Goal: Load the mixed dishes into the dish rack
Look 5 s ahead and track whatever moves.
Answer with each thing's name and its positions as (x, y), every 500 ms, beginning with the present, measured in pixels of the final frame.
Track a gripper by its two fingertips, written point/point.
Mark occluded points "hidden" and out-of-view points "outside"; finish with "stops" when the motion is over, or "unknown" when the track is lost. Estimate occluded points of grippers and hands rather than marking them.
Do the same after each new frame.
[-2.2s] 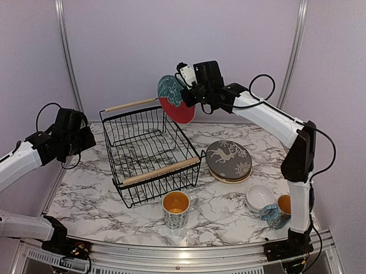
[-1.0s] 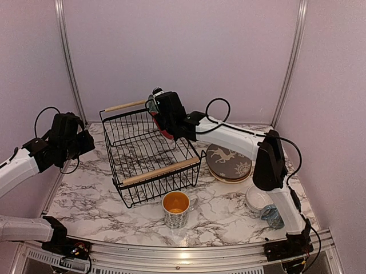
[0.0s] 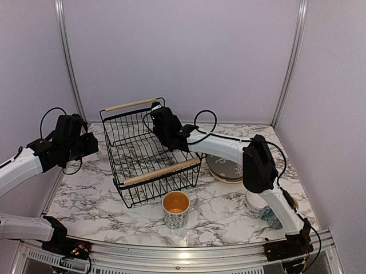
robot's left gripper: (86, 145)/(97, 141) (87, 148)/(98, 144) (87, 148)/(98, 144) (86, 147)/(97, 142) (96, 116)/(106, 114) (157, 127)/(168, 129) (176, 137)/(188, 140) (176, 137)/(187, 140) (178, 140)/(190, 143) (181, 143)/(192, 147) (184, 142)/(196, 146)
robot's right gripper: (169, 122)/(170, 121) (165, 117)/(169, 115) (159, 112)/(169, 108) (148, 97)/(168, 89) (198, 82)/(217, 74) (252, 114)/(264, 111) (246, 141)/(252, 139) (242, 147)/(245, 146) (241, 150)/(244, 149) (243, 150)/(244, 150) (246, 142)/(246, 142)

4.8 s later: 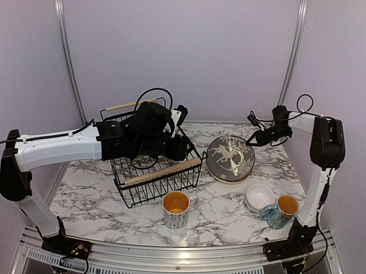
red and teal plate: hidden hidden hidden (165, 128) (165, 128) (164, 129) hidden (150, 147) stops
gray reindeer plate: (230, 158) (229, 155) (230, 155) (230, 155) (231, 155) (234, 159) (238, 151) (238, 147) (231, 151) (202, 113) (153, 83)
robot's left gripper: (181, 144)/(193, 148) (193, 135)/(206, 141) (213, 128)/(228, 139) (210, 131)/(220, 139) (219, 141)/(221, 143) (225, 144)/(225, 144) (224, 138)/(224, 139) (224, 130)/(224, 131) (219, 140)/(219, 141) (203, 118)/(204, 119) (135, 72)/(136, 72)
robot's right gripper: (246, 144)/(246, 144) (244, 138)/(245, 137) (245, 137)/(245, 137) (247, 138)/(248, 138) (247, 138)/(248, 138) (249, 132)/(251, 126) (257, 119)/(259, 108) (257, 135)/(258, 124) (258, 136)/(257, 123) (257, 115)/(258, 104) (237, 110)/(240, 99)

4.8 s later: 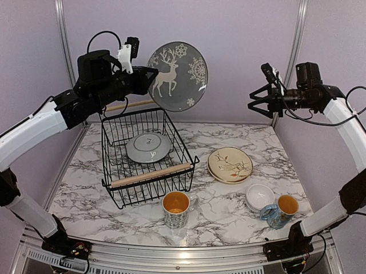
gray reindeer plate: (177, 77) (100, 97) (76, 134) (80, 162) (86, 170) (86, 174) (86, 177) (88, 178) stops
black wire dish rack: (146, 155) (146, 155) (146, 155) (146, 155) (146, 155) (146, 155) (146, 155) (148, 155) (151, 155) (154, 155) (155, 155)
robot's left gripper: (156, 72)/(157, 72) (81, 96)/(82, 96) (54, 127)/(56, 126) (64, 168)/(65, 167) (69, 170)/(72, 167) (65, 177)/(75, 168) (80, 152)/(89, 143) (103, 151)/(113, 144) (112, 153)/(117, 150) stops
robot's right gripper: (248, 106)/(250, 97) (210, 124)/(212, 112) (176, 138)/(178, 125) (171, 145)/(174, 134) (172, 150)/(175, 139) (164, 142)/(168, 131) (154, 154)/(158, 139) (155, 165)/(156, 149) (156, 167)/(156, 151) (158, 163)/(158, 148) (157, 157)/(157, 147)

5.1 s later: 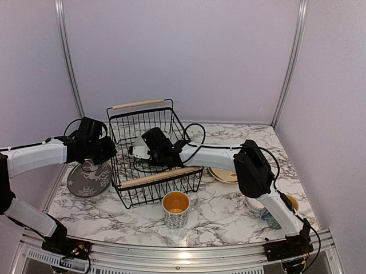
red and teal plate: (156, 147) (159, 139) (162, 132) (165, 126) (166, 126) (168, 126) (167, 127) stops
robot's left gripper: (115, 152)/(116, 152) (116, 152)/(118, 151) (120, 154)/(121, 153) (120, 155)/(121, 154) (119, 157)/(120, 156) (113, 154)/(119, 149) (115, 154)/(124, 144) (110, 147)/(120, 137) (110, 147)/(120, 137) (113, 148)/(123, 139) (114, 148)/(123, 139)
robot's right gripper: (155, 154)/(155, 145) (149, 136)/(150, 133) (164, 116)/(166, 113) (168, 112)/(170, 111) (171, 110)/(171, 110) (173, 108)/(173, 108) (169, 106)/(170, 105) (169, 113)/(170, 113) (170, 115)/(171, 114) (170, 114)/(170, 114) (172, 112)/(172, 111)

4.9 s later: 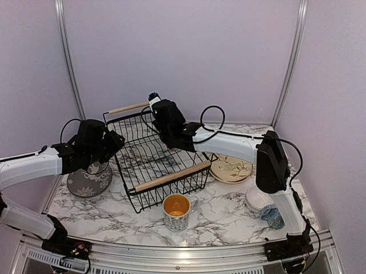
gray reindeer plate: (89, 178) (89, 178) (89, 178) (89, 178) (89, 178) (89, 178) (89, 178) (89, 178) (90, 178) (91, 173) (91, 168)
robot's left gripper: (114, 148)/(123, 139) (114, 148)/(123, 138) (114, 148)/(123, 138) (115, 148)/(125, 139) (111, 145)/(121, 137) (99, 144)/(110, 136) (76, 160)/(90, 151) (61, 181)/(74, 172) (66, 191)/(72, 183) (70, 184)/(73, 181) (71, 170)/(72, 170)
robot's right gripper: (171, 112)/(171, 111) (174, 113)/(174, 113) (171, 117)/(172, 116) (170, 111)/(177, 107) (158, 108)/(174, 99) (163, 98)/(184, 86) (177, 121)/(191, 102) (178, 151)/(182, 128) (179, 157)/(181, 134) (177, 161)/(178, 140) (173, 160)/(177, 138)

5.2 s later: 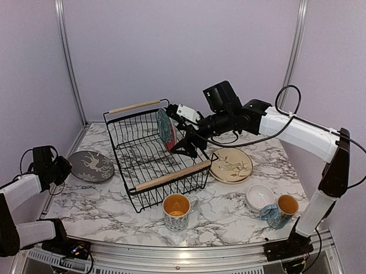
gray reindeer plate: (90, 167) (88, 129) (114, 113) (144, 128) (146, 130) (148, 130) (149, 129) (151, 130) (152, 133) (156, 132) (165, 124)
robot's left gripper: (70, 167)/(70, 166) (57, 129)/(57, 128) (84, 110)/(85, 109) (115, 117)/(115, 117) (120, 119)/(121, 119) (123, 120)/(123, 120) (123, 117)/(123, 117) (124, 119)/(124, 119) (125, 122)/(125, 122) (125, 122)/(126, 122) (116, 114)/(124, 111)
robot's right gripper: (172, 151)/(178, 129) (167, 139)/(175, 118) (170, 121)/(177, 110) (172, 112)/(175, 113) (172, 115)/(176, 118) (176, 111)/(182, 110) (168, 122)/(172, 120) (169, 122)/(171, 122) (165, 126)/(168, 127) (167, 126)/(168, 126) (175, 125)/(176, 125)

